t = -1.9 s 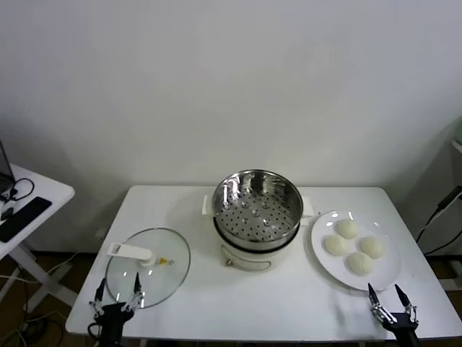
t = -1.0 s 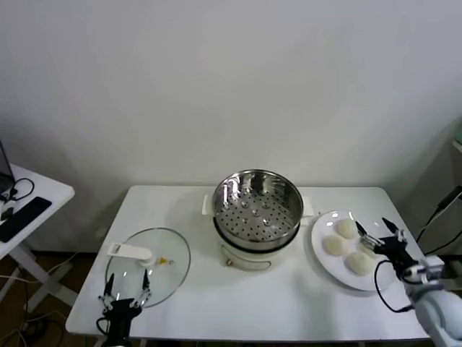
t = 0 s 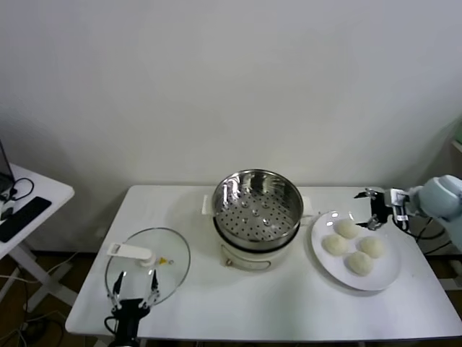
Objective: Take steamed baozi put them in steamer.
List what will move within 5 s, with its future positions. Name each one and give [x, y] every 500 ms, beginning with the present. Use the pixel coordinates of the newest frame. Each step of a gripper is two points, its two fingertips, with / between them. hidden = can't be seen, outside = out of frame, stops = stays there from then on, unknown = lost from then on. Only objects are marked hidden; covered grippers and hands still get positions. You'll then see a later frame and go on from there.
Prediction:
white baozi: [347, 228] [347, 228] [347, 228] [347, 228] [347, 226] [344, 208] [321, 172] [284, 178] [258, 186] [253, 193] [252, 193]
robot's right gripper: [355, 203]/[358, 229] [354, 211]/[362, 235] [350, 217]/[357, 240] [347, 219]/[353, 241] [347, 222]/[351, 238] [343, 195]/[350, 212] [305, 159]/[317, 175] [262, 169]/[279, 180] [248, 186]/[265, 193] [243, 190]/[261, 197] [245, 183]/[268, 193]

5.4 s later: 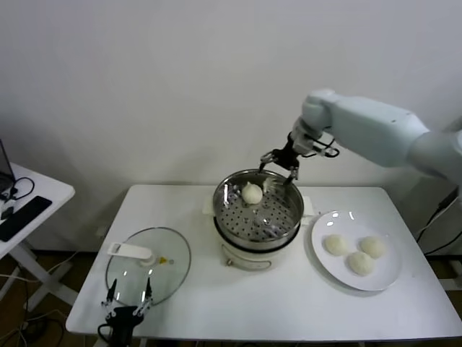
white baozi: [335, 244] [335, 244] [335, 244] [335, 244] [335, 240] [336, 230] [327, 199] [292, 177] [263, 184] [245, 199] [235, 209]
robot's right gripper: [267, 172]/[290, 188] [327, 191]/[340, 216] [339, 220]/[346, 246] [336, 231]/[341, 256] [334, 236]/[339, 259] [335, 230]/[340, 251] [327, 187]/[333, 208] [286, 165]/[293, 187] [248, 180]/[254, 201] [237, 198]/[244, 218] [232, 202]/[238, 222]

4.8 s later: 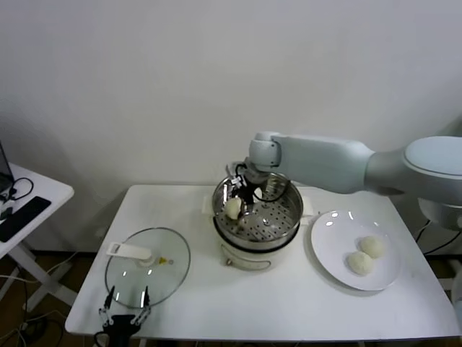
white baozi: [359, 263] [359, 263] [359, 263] [359, 263] [359, 263] [359, 263] [359, 262] [356, 254] [342, 227] [312, 195] [276, 207]
robot's right gripper: [232, 201]/[238, 221] [231, 200]/[238, 223] [251, 185]/[259, 209] [316, 194]/[327, 219] [353, 232]/[364, 258] [359, 250]/[369, 276] [354, 251]/[363, 276] [352, 250]/[360, 270] [342, 216]/[354, 236] [298, 189]/[316, 205] [262, 207]/[284, 216]

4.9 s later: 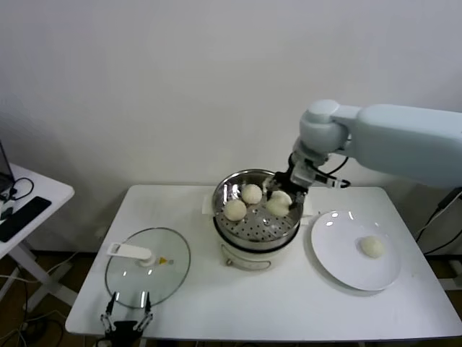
white baozi: [279, 204] [266, 221] [259, 230] stops
white baozi: [372, 247] [372, 247] [372, 247] [372, 247] [372, 247] [372, 247] [372, 247] [372, 247] [372, 246] [369, 233] [350, 204]
robot's right gripper: [267, 203]/[288, 213] [255, 222]/[276, 228] [247, 231]/[268, 237] [248, 214]/[275, 223] [288, 190]/[316, 205] [349, 202]/[369, 225] [365, 220]/[380, 244] [367, 234]/[380, 258] [368, 238]/[378, 259] [370, 233]/[380, 251] [348, 195]/[358, 214]

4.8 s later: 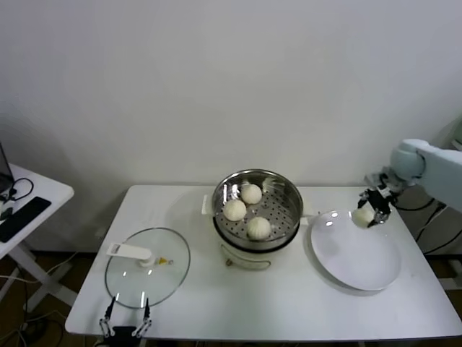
white baozi: [364, 217] [329, 186] [295, 189] [282, 201] [280, 206] stops
robot's left gripper: [112, 302]/[144, 302] [114, 299]/[146, 300] [114, 297]/[146, 299] [111, 298]/[143, 299] [111, 298]/[143, 299] [111, 298]/[143, 299] [112, 296]/[145, 297] [115, 292]/[147, 293] [114, 291]/[146, 292] [116, 291]/[149, 291] [119, 292]/[151, 293]
robot's right gripper: [359, 212]/[370, 230] [325, 179]/[336, 198] [293, 182]/[302, 202] [278, 194]/[287, 213] [276, 201]/[285, 219] [274, 194]/[284, 217] [268, 167]/[268, 194] [273, 161]/[259, 184] [295, 183]/[271, 200] [324, 240]/[295, 248] [341, 267]/[311, 271]

